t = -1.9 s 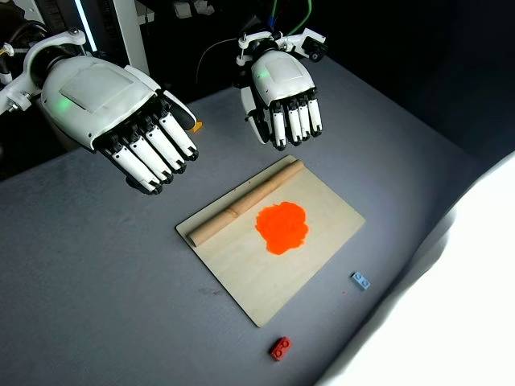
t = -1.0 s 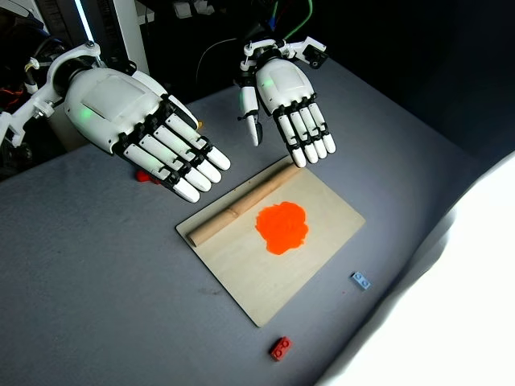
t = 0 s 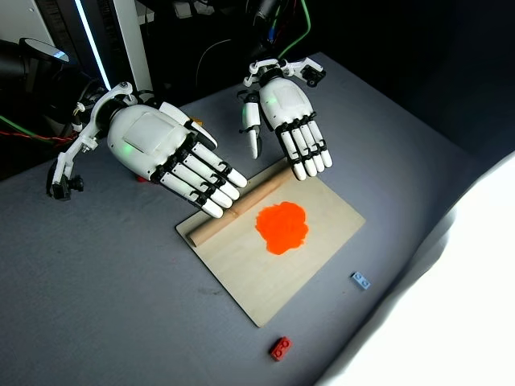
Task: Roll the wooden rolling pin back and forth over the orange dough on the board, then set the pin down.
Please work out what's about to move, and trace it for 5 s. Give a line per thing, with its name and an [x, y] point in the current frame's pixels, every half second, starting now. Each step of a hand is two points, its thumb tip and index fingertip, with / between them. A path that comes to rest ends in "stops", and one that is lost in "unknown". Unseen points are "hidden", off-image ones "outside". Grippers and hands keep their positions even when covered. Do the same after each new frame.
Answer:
wooden rolling pin: [246, 203] [246, 203] [246, 203] [246, 203] [246, 203] [248, 204] [250, 207] [253, 211] [257, 214] [259, 217] [262, 220]
left robot hand: [216, 149]/[245, 185] [224, 160]/[252, 195] [232, 172]/[259, 205] [240, 183]/[265, 216] [249, 190]/[273, 223] [248, 193]/[272, 227] [249, 197]/[273, 231] [253, 202]/[277, 236] [257, 205]/[281, 240] [259, 208]/[283, 243] [261, 211]/[286, 246]
right robot hand: [256, 158]/[302, 179] [258, 161]/[302, 182] [260, 164]/[302, 184] [259, 167]/[299, 188] [265, 170]/[305, 190] [265, 172]/[305, 192] [266, 175]/[306, 195] [270, 179]/[310, 199] [275, 183]/[316, 204] [277, 186]/[319, 207] [280, 190]/[322, 211]

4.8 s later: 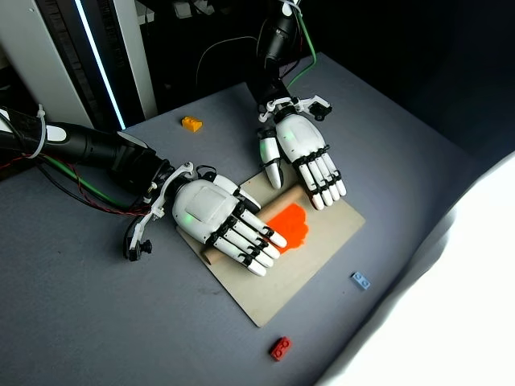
wooden rolling pin: [261, 219] [263, 221] [265, 224] [268, 227] [271, 230] [275, 235] [280, 239] [282, 241] [286, 246] [291, 257] [292, 259]
left robot hand: [260, 210]/[285, 244] [262, 212]/[287, 247] [264, 215]/[289, 250] [266, 218]/[291, 254] [268, 221]/[293, 259] [269, 227]/[294, 266] [271, 231]/[296, 271] [273, 235]/[298, 276] [277, 239]/[303, 281] [282, 246]/[308, 291] [283, 248]/[310, 293]
right robot hand: [278, 188]/[320, 209] [282, 193]/[324, 213] [285, 197]/[328, 218] [289, 200]/[332, 221] [293, 203]/[337, 224] [297, 207]/[341, 228] [299, 211]/[344, 232] [301, 215]/[346, 236] [306, 220]/[352, 241] [307, 221]/[354, 243] [306, 224]/[353, 246]

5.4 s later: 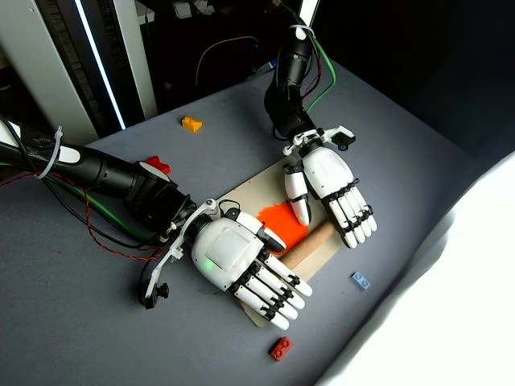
wooden rolling pin: [292, 259] [290, 258] [287, 257] [283, 253] [279, 248] [275, 244] [269, 239] [262, 234] [256, 227] [251, 223] [247, 219]
left robot hand: [285, 249]/[311, 294] [285, 247]/[307, 290] [285, 245]/[304, 287] [281, 243]/[299, 285] [277, 242]/[295, 283] [272, 239]/[290, 280] [266, 234]/[284, 274] [258, 227]/[275, 267] [254, 219]/[271, 258] [250, 213]/[268, 252] [246, 210]/[264, 248]
right robot hand: [306, 225]/[352, 248] [305, 224]/[346, 247] [303, 221]/[339, 244] [298, 213]/[334, 236] [292, 204]/[328, 227] [289, 198]/[324, 221] [285, 194]/[320, 217] [282, 189]/[315, 213] [277, 184]/[307, 208] [271, 179]/[301, 204] [267, 176]/[298, 201]

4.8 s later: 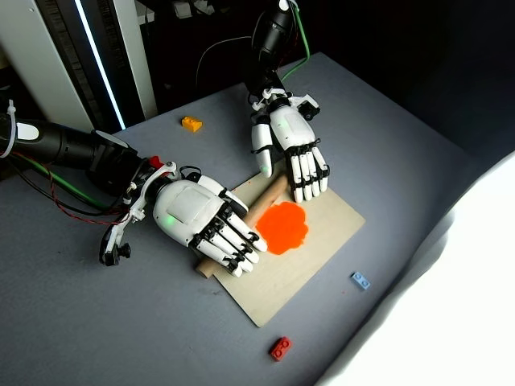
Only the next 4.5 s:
wooden rolling pin: [249, 220] [245, 217] [243, 216] [242, 215] stops
left robot hand: [247, 211]/[266, 250] [244, 208]/[262, 245] [241, 206]/[259, 243] [239, 205]/[258, 242] [238, 204]/[257, 241] [237, 203]/[258, 240] [238, 205]/[259, 241] [241, 200]/[266, 237] [236, 184]/[263, 232] [212, 199]/[220, 236]
right robot hand: [268, 177]/[299, 202] [267, 175]/[297, 201] [265, 174]/[296, 200] [265, 172]/[296, 199] [265, 171]/[296, 198] [265, 170]/[297, 198] [270, 172]/[302, 201] [274, 170]/[309, 201] [250, 150]/[280, 191] [246, 128]/[265, 150]

